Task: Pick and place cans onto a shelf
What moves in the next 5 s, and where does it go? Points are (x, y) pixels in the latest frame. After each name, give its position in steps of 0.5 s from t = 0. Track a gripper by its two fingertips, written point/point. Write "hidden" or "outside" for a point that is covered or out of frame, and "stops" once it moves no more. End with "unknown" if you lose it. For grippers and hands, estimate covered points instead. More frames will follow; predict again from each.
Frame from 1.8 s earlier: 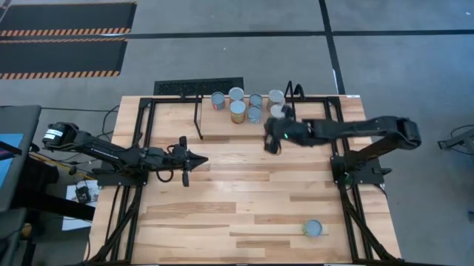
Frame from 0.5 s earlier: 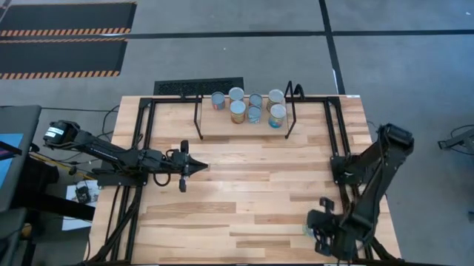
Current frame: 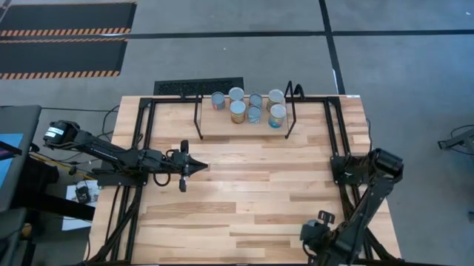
small can with green label: (312, 228) (282, 201) (253, 174) (234, 157) (228, 153) (226, 154) (225, 157) stops
robot's left gripper: (208, 166)/(208, 166) (208, 166)/(208, 166) (208, 166)/(208, 166) (208, 166)/(208, 166) (209, 167)/(209, 167) (209, 167)/(209, 167) (209, 167)/(209, 167) (209, 167)/(209, 167) (208, 170)/(208, 170) (210, 171)/(210, 171) (221, 167)/(222, 171)
robot's right gripper: (312, 239)/(313, 231) (303, 224)/(303, 223) (264, 187)/(264, 187) (234, 160)/(234, 159) (230, 161)/(230, 160) (227, 159)/(227, 156) (226, 159)/(225, 156) (226, 161)/(225, 155) (233, 168)/(233, 167) (250, 166)/(249, 165) (255, 165)/(255, 164)

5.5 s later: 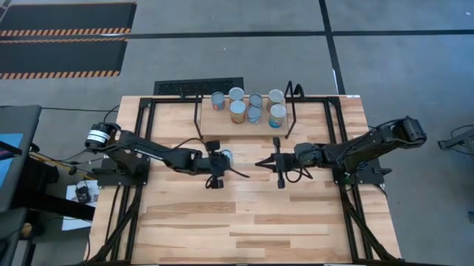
small can with green label: (226, 159) (226, 158) (224, 141) (222, 122) (218, 112) stops
robot's left gripper: (228, 160)/(228, 166) (228, 161)/(228, 166) (230, 158)/(230, 159) (225, 124)/(225, 124) (224, 119)/(224, 119) (224, 117)/(224, 117) (223, 116)/(223, 116) (222, 121)/(222, 121) (220, 118)/(220, 118) stops

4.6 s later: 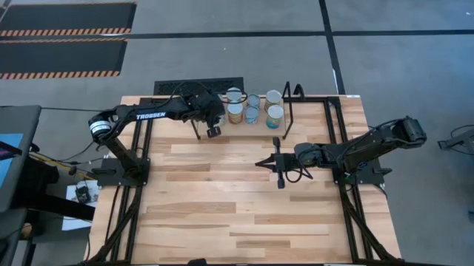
robot's left gripper: (219, 116)/(220, 118) (218, 114)/(219, 116) (217, 112)/(218, 114) (228, 117)/(228, 117) (214, 146)/(214, 146) (197, 151)/(197, 151) (187, 151)/(187, 151) stops
robot's right gripper: (255, 165)/(255, 165) (255, 165)/(255, 165) (255, 165)/(255, 165) (257, 165)/(257, 165) (275, 154)/(275, 154) (287, 145)/(287, 144) (292, 141)/(292, 141) (296, 138)/(296, 138) (299, 131)/(299, 130) stops

